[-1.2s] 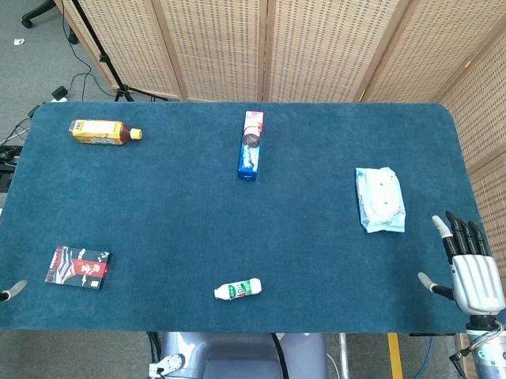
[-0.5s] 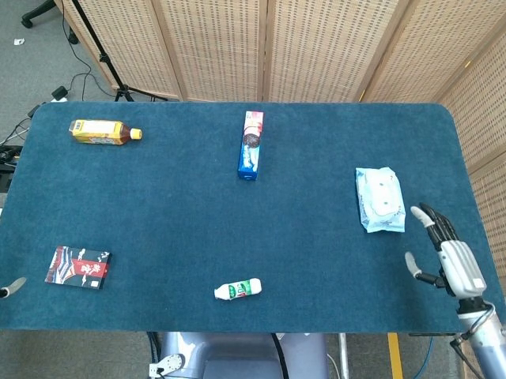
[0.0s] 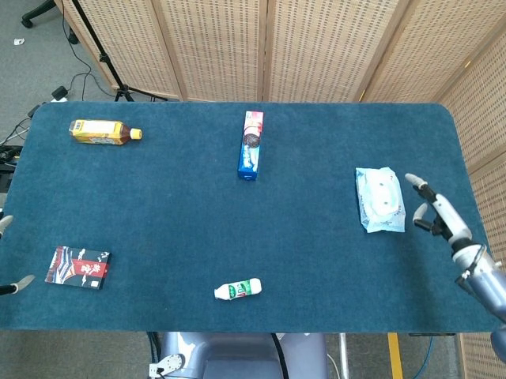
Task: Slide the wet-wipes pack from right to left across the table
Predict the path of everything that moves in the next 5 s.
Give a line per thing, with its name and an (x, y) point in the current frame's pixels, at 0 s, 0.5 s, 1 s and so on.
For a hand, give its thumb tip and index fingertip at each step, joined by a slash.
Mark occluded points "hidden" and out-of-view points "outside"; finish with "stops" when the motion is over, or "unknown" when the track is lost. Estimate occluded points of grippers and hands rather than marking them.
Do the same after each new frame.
light blue wet-wipes pack: (380, 200) (380, 200) (377, 201) (358, 208) (318, 220) (278, 233) (255, 240) (239, 245) (232, 250) stops
left robot hand: (34, 276)/(13, 216) (34, 278)/(13, 218) (34, 277)/(12, 217) (33, 279)/(12, 219) (33, 280)/(11, 220) (33, 280)/(13, 220) (32, 279)/(10, 220) (31, 279)/(9, 219) (30, 278)/(9, 219) (40, 269)/(24, 209) (68, 247)/(67, 187)
right robot hand: (425, 205)/(406, 175) (422, 186)/(407, 164) (407, 195)/(391, 176) (378, 204)/(360, 188) (338, 216)/(319, 197) (296, 227)/(276, 208) (271, 232)/(250, 215) (254, 235)/(232, 219) (236, 238)/(212, 223) (276, 222)/(261, 191) (366, 218)/(377, 159)

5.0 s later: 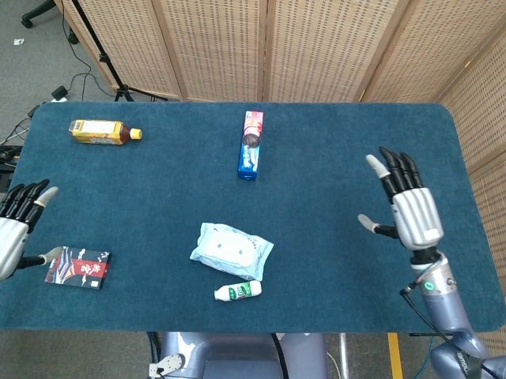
light blue wet-wipes pack: (232, 250) (232, 250) (232, 250) (232, 250) (232, 250) (227, 246) (216, 238) (181, 219) (144, 210) (104, 203) (81, 201)
left robot hand: (62, 249)/(58, 188) (162, 241)/(180, 206) (232, 262)/(254, 249) (253, 279)/(278, 273) (258, 285)/(283, 278) (252, 278)/(270, 274) (240, 266)/(251, 264) (206, 243)/(216, 239) (168, 229)/(179, 224) (129, 217)/(140, 212) (108, 213)/(119, 207)
right robot hand: (359, 216)/(368, 156) (427, 239)/(461, 186) (447, 245)/(494, 194) (452, 242)/(502, 192) (452, 242)/(502, 191) (452, 241)/(501, 191) (451, 241)/(500, 190) (446, 242)/(494, 190) (443, 242)/(489, 190) (441, 243)/(486, 191) (438, 243)/(482, 191)

